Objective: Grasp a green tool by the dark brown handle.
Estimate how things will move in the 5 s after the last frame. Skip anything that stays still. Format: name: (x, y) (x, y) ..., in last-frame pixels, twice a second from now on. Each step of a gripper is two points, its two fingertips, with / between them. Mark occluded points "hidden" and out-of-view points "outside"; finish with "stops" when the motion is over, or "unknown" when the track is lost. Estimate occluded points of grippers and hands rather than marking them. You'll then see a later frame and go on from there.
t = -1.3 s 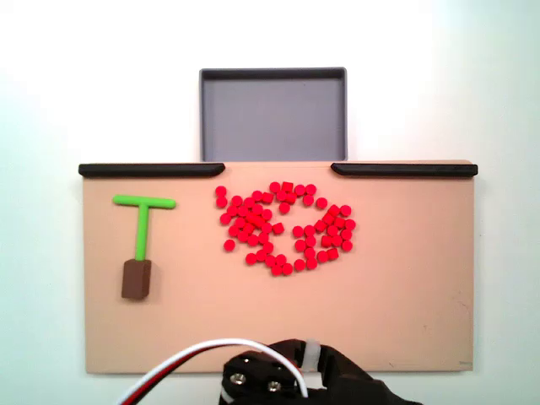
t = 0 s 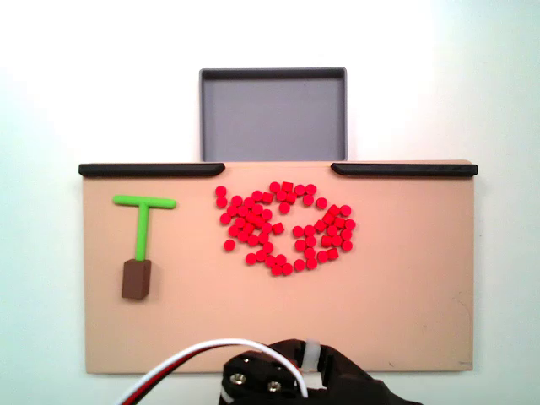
black robot gripper: (310, 344)/(317, 345) (310, 344)/(317, 345) (304, 344)/(312, 344) (257, 333)/(265, 333) (205, 321)/(213, 322) (165, 304)/(173, 305) (127, 291)/(145, 292) (86, 287)/(132, 289) (69, 284)/(133, 287) (86, 283)/(151, 286) (101, 281)/(159, 284)

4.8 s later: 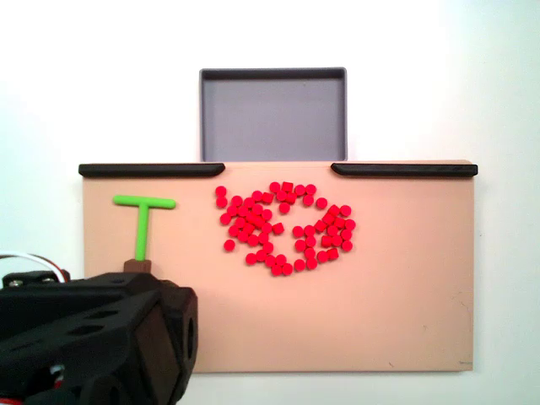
green T-shaped tool with brown handle: (141, 247) (141, 247) (140, 247) (139, 248) (143, 248) (165, 256) (205, 275) (245, 294) (313, 296) (313, 296) (307, 295)
black robot gripper: (97, 281)/(159, 284) (107, 281)/(158, 283) (116, 280)/(157, 282) (121, 280)/(155, 282) (125, 280)/(158, 281) (148, 291)/(181, 291) (189, 313)/(223, 314) (230, 336)/(264, 336) (296, 336)/(329, 339) (295, 334)/(327, 339) (289, 334)/(321, 338)

